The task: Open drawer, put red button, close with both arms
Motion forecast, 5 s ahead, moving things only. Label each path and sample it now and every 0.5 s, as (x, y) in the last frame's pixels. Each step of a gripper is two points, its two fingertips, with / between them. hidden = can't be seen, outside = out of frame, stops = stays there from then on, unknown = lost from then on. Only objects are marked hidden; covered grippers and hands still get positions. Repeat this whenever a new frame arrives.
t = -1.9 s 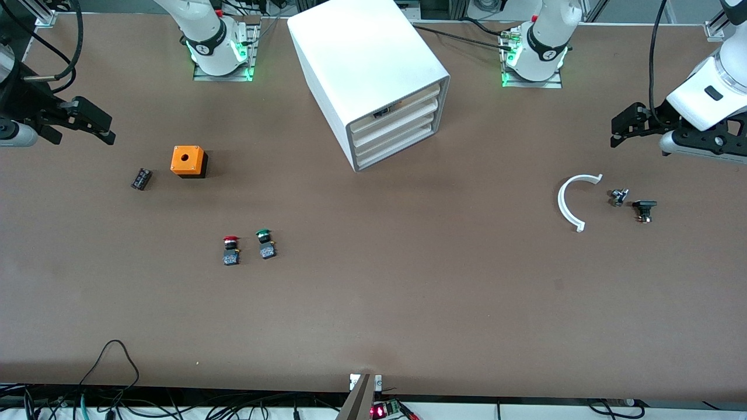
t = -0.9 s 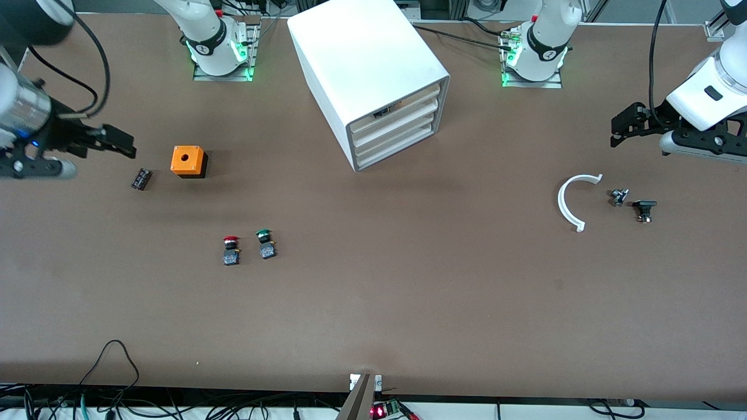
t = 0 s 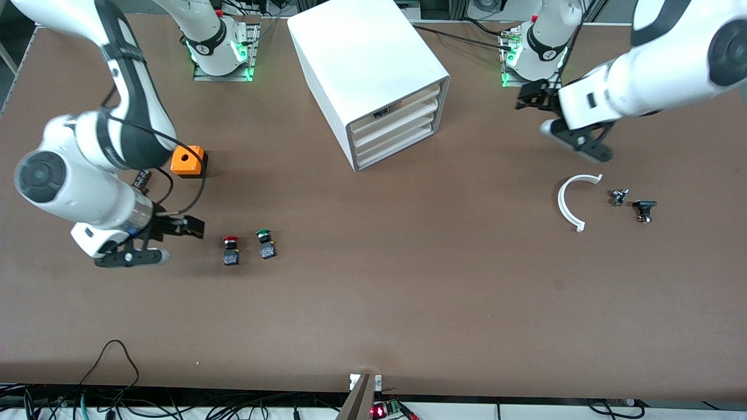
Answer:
red push button: (231, 250) (231, 250) (231, 250) (231, 250) (231, 250) (226, 248) (226, 244) (247, 235) (303, 220) (359, 194) (400, 180)
white drawer: (372, 86) (372, 86) (372, 86) (372, 86) (372, 86) (372, 86) (374, 90) (394, 116) (408, 140) (418, 154) (418, 154)
robot's left gripper: (518, 105)/(552, 124) (475, 111)/(494, 134) (456, 120)/(464, 141) (444, 119)/(447, 137) (430, 111)/(432, 124) (421, 107)/(422, 116) (420, 110)/(420, 113) (442, 136)/(443, 139) (457, 161)/(458, 164) (472, 170)/(475, 180) (503, 172)/(515, 189)
robot's right gripper: (162, 238)/(199, 235) (192, 256)/(226, 253) (208, 264)/(239, 262) (215, 262)/(245, 259) (225, 261)/(238, 260) (221, 261)/(235, 259) (211, 257)/(226, 257) (236, 247)/(251, 250) (287, 231)/(301, 238) (340, 203)/(353, 212) (386, 181)/(397, 192)

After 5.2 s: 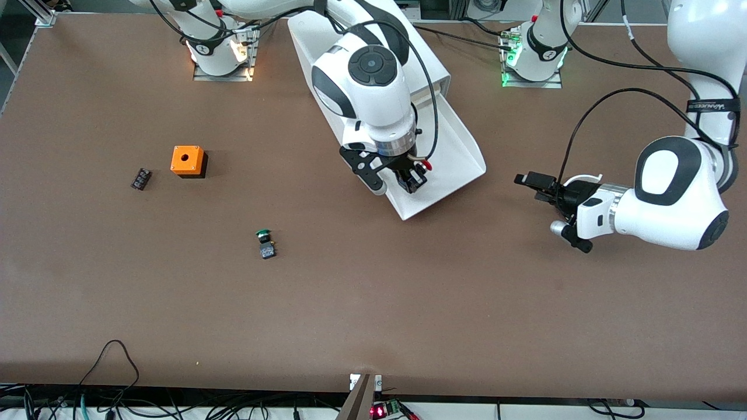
red push button: (418, 174) (428, 186) (431, 186) (433, 187) (433, 187) (431, 185) (426, 178) (420, 171) (412, 159) (398, 139) (389, 124)
white drawer: (418, 154) (418, 154) (418, 154) (418, 154) (418, 154) (416, 152) (411, 145) (406, 138) (398, 125) (384, 104) (374, 89)
robot's left gripper: (516, 178)/(534, 193) (526, 179)/(559, 191) (562, 191)/(601, 201) (568, 199)/(606, 208) (553, 209)/(590, 209) (514, 222)/(547, 214) (461, 215)/(489, 200) (429, 202)/(456, 187) (407, 173)/(435, 161) (394, 152)/(423, 142) (387, 140)/(415, 130)
robot's right gripper: (401, 179)/(411, 190) (414, 188)/(422, 200) (421, 183)/(427, 194) (416, 180)/(428, 203) (403, 191)/(419, 219) (372, 200)/(395, 226) (318, 220)/(348, 239) (282, 234)/(314, 246) (242, 243)/(275, 249) (208, 244)/(241, 249) (177, 238)/(210, 243)

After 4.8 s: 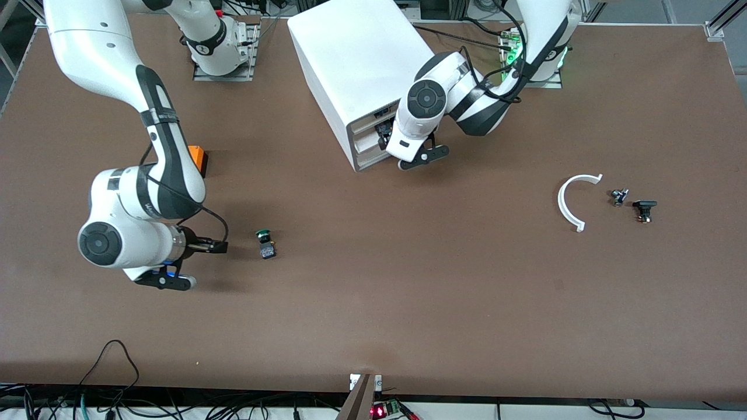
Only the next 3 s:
robot's left gripper: (389, 145)/(418, 134) (385, 138)/(414, 127) (393, 140)/(423, 129) (439, 162)/(475, 155) (517, 170)/(560, 173) (611, 157)/(658, 168) (609, 142)/(656, 150)
robot's right gripper: (189, 240)/(222, 246) (159, 224)/(193, 230) (129, 192)/(166, 197) (95, 153)/(136, 157) (79, 133)/(123, 138) (67, 133)/(113, 138) (71, 135)/(117, 140)

